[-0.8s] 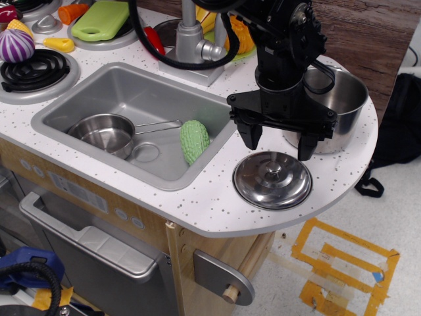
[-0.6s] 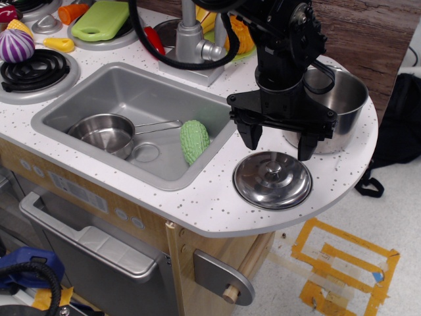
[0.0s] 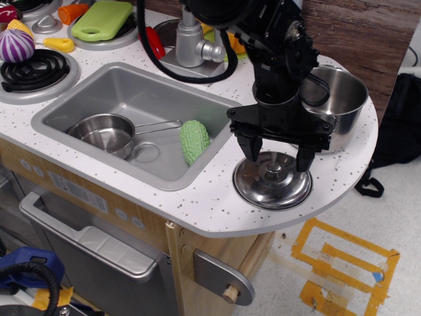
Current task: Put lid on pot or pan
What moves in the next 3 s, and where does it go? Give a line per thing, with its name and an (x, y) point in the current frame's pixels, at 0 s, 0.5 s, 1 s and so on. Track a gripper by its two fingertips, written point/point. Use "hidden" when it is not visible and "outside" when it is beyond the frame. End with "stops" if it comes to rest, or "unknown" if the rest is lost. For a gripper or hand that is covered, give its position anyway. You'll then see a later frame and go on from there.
round steel lid: (272, 180) (273, 179) (275, 178) (267, 174) (253, 168) (253, 144) (278, 108)
black robot gripper: (253, 161)/(302, 171) (250, 170)/(293, 178) (262, 172)/(287, 176) (260, 168)/(278, 172) (248, 160)/(267, 166) (247, 134)/(267, 139) (270, 99)/(289, 102)

